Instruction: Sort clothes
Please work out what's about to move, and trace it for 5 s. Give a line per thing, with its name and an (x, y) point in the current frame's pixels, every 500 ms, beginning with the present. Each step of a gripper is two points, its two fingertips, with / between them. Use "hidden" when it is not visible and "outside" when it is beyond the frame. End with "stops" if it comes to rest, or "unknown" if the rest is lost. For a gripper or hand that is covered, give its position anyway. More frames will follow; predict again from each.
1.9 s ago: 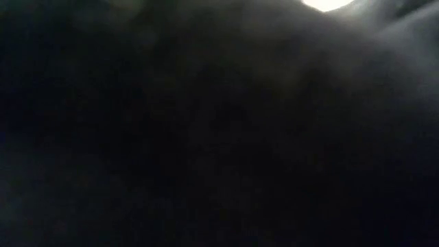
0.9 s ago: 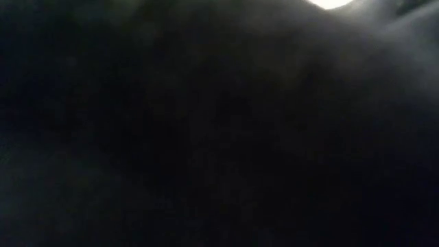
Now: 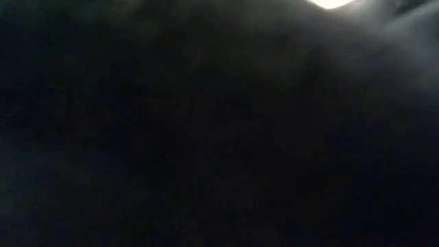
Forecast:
robot's left gripper: (216, 28)/(216, 28) (207, 70)/(211, 66) (198, 30)/(201, 26) (163, 1)/outside (137, 26)/(139, 18) (124, 83)/(130, 69) (141, 84)/(149, 69) (150, 109)/(165, 98) (156, 147)/(174, 143) (156, 151)/(156, 151) (170, 56)/(171, 56)
robot's right gripper: outside/(380, 23) outside/(379, 16) outside/(380, 15) outside/(380, 13) outside/(380, 12) outside/(379, 5) outside/(379, 1) outside/(380, 1) outside/(386, 0) stops

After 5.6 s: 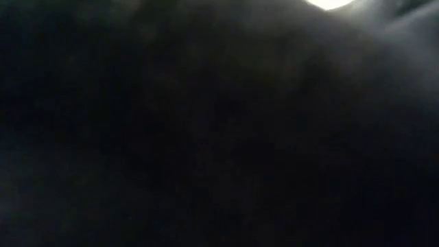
robot's left gripper: outside outside outside (230, 62)/(230, 62) (208, 101)/(210, 101) (210, 68)/(217, 64) (203, 28)/(209, 22) (206, 43)/(214, 38) (205, 45)/(214, 35) (207, 22)/(214, 11) (177, 25)/(180, 17)
robot's right gripper: outside outside outside outside outside outside outside outside outside outside outside/(309, 25)

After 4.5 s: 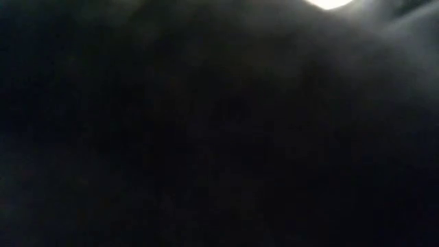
robot's left gripper: (207, 22)/(214, 11) (177, 25)/(180, 17) outside (120, 7)/outside (116, 39)/(107, 24) (130, 35)/(119, 16) (132, 31)/(121, 12) (132, 31)/(121, 12) (132, 31)/(121, 12) (133, 33)/(123, 15) (134, 33)/(124, 16)
robot's right gripper: outside outside/(309, 25) (285, 10)/(291, 37) (291, 32)/(288, 47) (279, 120)/(277, 121) (273, 136)/(274, 137) outside outside outside outside (230, 70)/(231, 71)

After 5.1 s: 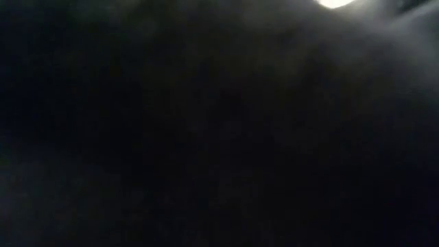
black garment: (219, 127) (219, 127) (219, 127) (219, 127) (219, 127) (219, 127) (219, 127) (219, 127) (221, 125) (223, 119) (225, 109)
robot's left gripper: (134, 33)/(124, 16) (134, 33)/(124, 16) (134, 33)/(124, 15) (131, 30)/(119, 10) (122, 20)/outside outside outside outside (118, 7)/outside (119, 7)/outside outside
robot's right gripper: (230, 82)/(231, 82) (248, 119)/(248, 119) (247, 86)/(252, 90) (252, 12)/(258, 23) outside (258, 9)/(265, 26) (262, 47)/(269, 63) (278, 34)/(283, 53) (243, 100)/(248, 115) (233, 173)/(234, 174) (225, 22)/(225, 23)

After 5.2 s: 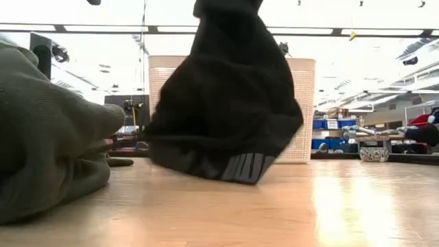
black garment: (226, 104) (229, 22) (244, 16) (241, 68) hidden hidden hidden hidden hidden hidden hidden
robot's left gripper: outside outside (140, 1)/outside (139, 6)/outside (138, 10)/outside (138, 10)/outside (142, 3)/outside outside outside outside (95, 18)/outside
robot's right gripper: outside outside outside (241, 19)/(241, 19) (249, 90)/(249, 90) (244, 48)/(248, 54) outside/(270, 8) outside outside outside outside

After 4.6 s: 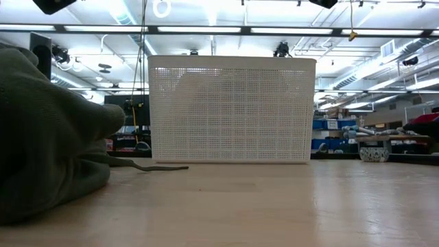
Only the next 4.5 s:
dark green hoodie: (43, 139) (43, 139) (43, 139) (43, 139) (50, 142) (112, 138) (132, 125) (150, 118) (171, 115) (191, 114)
robot's left gripper: outside (95, 16)/outside (20, 10)/outside outside (14, 140)/outside (97, 109)/(96, 108) outside outside outside outside
robot's right gripper: outside outside outside outside outside outside (323, 31)/(322, 42) (382, 80)/(381, 92) (359, 74)/(361, 85) (319, 79)/(324, 88)

